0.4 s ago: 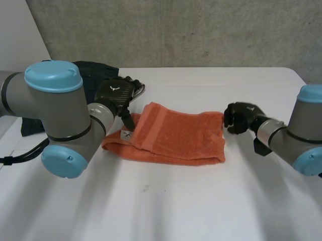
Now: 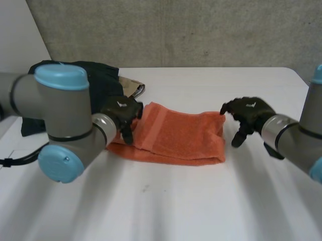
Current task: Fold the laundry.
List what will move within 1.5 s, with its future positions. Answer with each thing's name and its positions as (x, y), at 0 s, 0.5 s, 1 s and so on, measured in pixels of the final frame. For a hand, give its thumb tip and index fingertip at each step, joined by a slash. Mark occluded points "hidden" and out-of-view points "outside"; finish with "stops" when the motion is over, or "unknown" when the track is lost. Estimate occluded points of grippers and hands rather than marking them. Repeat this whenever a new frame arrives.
orange towel: (170, 138) (170, 138) (160, 137) (159, 137)
left black-gloved robot hand: (129, 142)/(139, 117) (140, 148)/(154, 124) (114, 130)/(118, 119) (106, 126)/(114, 108)
right black-gloved robot hand: (235, 145)/(221, 113) (217, 173)/(206, 146) (206, 174)/(199, 141) (203, 162)/(200, 143)

